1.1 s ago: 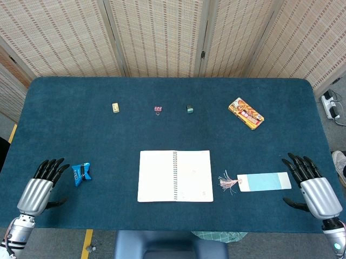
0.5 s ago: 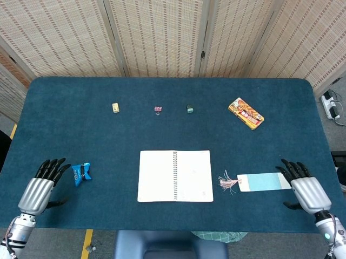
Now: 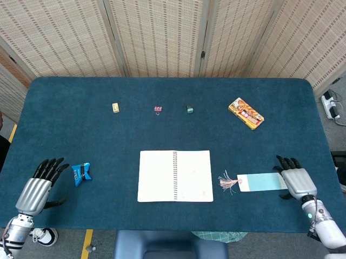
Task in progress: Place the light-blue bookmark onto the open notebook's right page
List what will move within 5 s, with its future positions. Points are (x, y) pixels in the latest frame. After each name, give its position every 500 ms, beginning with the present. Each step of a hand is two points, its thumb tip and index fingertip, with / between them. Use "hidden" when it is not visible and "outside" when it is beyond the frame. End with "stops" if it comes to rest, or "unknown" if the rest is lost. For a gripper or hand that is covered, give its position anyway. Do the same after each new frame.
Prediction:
light-blue bookmark with pink tassel: (262, 182) (262, 182) (262, 182) (262, 182) (262, 182) (242, 174) (209, 182) (197, 196) (201, 190) (197, 189) (197, 189)
left robot hand: (67, 199)/(69, 164) (66, 197)/(67, 164) (65, 197)/(66, 163) (64, 197)/(66, 163) (64, 197)/(66, 163) (63, 196)/(65, 163) (62, 194)/(63, 161) (60, 193)/(61, 159) (59, 191)/(58, 158) (57, 190)/(57, 157) (58, 189)/(56, 157)
right robot hand: (279, 195)/(273, 168) (272, 194)/(266, 169) (270, 193)/(263, 169) (269, 192)/(263, 169) (268, 190)/(263, 168) (250, 179)/(240, 160) (220, 183)/(204, 168) (206, 194)/(190, 182) (205, 191)/(190, 182) (199, 186)/(184, 181) (204, 184)/(185, 174)

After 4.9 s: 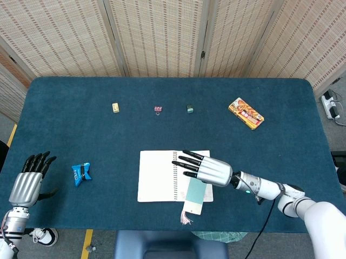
light-blue bookmark with pink tassel: (197, 189) (197, 189) (197, 189) (197, 189) (197, 189) (197, 187) (189, 183) (186, 183) (188, 179) stops
left robot hand: (58, 189)/(56, 157) (57, 188)/(55, 156) (56, 189)/(55, 156) (55, 189)/(52, 156) (53, 188)/(49, 155) stops
right robot hand: (201, 181)/(183, 173) (215, 196)/(192, 175) (220, 208)/(196, 192) (203, 206)/(185, 198) (199, 203)/(182, 197) (198, 201)/(181, 195) (192, 200)/(176, 195) (191, 201)/(174, 197) (193, 196)/(176, 192) (194, 195)/(176, 190) (196, 193)/(176, 185)

